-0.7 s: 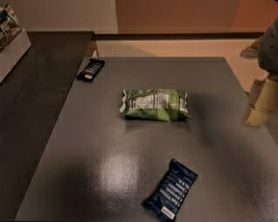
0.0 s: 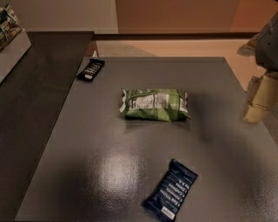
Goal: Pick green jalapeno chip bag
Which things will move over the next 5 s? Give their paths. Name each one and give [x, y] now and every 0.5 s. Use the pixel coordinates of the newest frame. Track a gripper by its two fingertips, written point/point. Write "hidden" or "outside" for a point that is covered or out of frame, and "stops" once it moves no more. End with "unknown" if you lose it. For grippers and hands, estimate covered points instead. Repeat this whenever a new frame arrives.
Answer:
robot gripper: [246, 124]/[239, 52] [227, 118]/[218, 51] [207, 112]/[197, 49] [192, 114]/[183, 56] [183, 119]/[177, 63] [176, 123]/[172, 70] [170, 125]/[165, 75] [165, 125]/[160, 82] [163, 119]/[158, 90] [162, 114]/[158, 96] [162, 108]/[160, 94]

